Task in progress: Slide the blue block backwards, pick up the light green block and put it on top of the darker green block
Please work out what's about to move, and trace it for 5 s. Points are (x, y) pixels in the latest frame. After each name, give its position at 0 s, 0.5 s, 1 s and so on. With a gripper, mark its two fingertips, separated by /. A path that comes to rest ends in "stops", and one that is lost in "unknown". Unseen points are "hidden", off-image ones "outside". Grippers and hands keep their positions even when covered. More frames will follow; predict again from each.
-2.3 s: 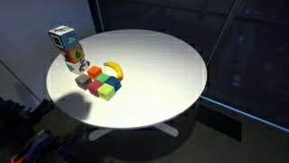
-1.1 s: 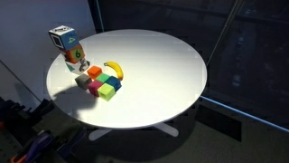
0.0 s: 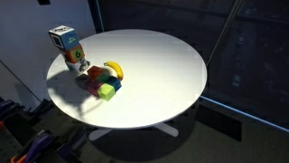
gripper: (45, 6)/outside (72, 25)/(66, 19) (95, 38)/(83, 33) (110, 47)/(97, 42) (121, 54)/(108, 48) (130, 57)/(116, 51) (127, 59)/(114, 52) (127, 59)/(114, 52) (126, 62)/(113, 55) (128, 72)/(115, 65) (132, 75)/(119, 68)

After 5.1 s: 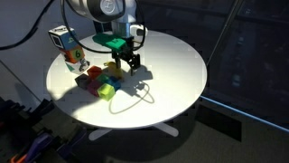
blue block: (113, 84) (113, 84) (113, 84) (113, 84) (113, 84) (113, 84) (113, 85) (112, 86) (110, 89) (107, 92) (105, 94)
light green block: (106, 92) (106, 92) (106, 92) (106, 92) (106, 92) (106, 92) (106, 92) (105, 93) (101, 96) (96, 99) (93, 101)
gripper: (133, 75)/(119, 68) (134, 77)/(121, 70) (134, 80)/(120, 74) (133, 83)/(120, 76) (134, 84)/(120, 77) (134, 84)/(120, 78) (133, 86)/(120, 80) (134, 89)/(120, 82) (131, 92)/(118, 85) (129, 95)/(115, 88) (126, 97)/(111, 90)

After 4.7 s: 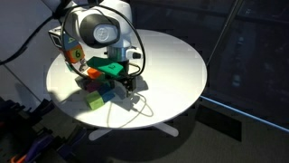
gripper: (128, 96)/(113, 89) (124, 98)/(109, 90) (126, 91)/(111, 84) (126, 84)/(111, 77) (115, 87)/(100, 80) (102, 93)/(90, 84) (96, 100)/(86, 90) (95, 103)/(86, 92) (96, 106)/(87, 96) (96, 107)/(89, 100) (95, 107)/(89, 100)

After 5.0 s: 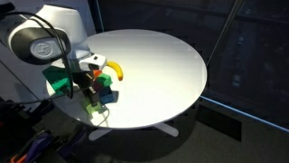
light green block: (91, 105) (89, 101) (90, 91) (95, 82) (98, 77) (103, 74) stops
gripper: (95, 107)/(89, 100) (93, 102)/(87, 97) (95, 92)/(89, 87) (99, 83)/(92, 80) (104, 77)/(96, 75) (108, 74)/(100, 72) (108, 72)/(101, 70) (108, 72)/(100, 70) (109, 73)/(98, 71) (110, 73)/(96, 70) (109, 68)/(95, 65)

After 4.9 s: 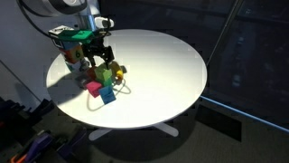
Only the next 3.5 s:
gripper: (109, 69)/(95, 66) (106, 62)/(92, 58) (98, 57)/(84, 53) (83, 57)/(69, 52) (72, 46)/(58, 42) (61, 33)/(46, 28) (54, 26)/(40, 21) (54, 27)/(40, 23)

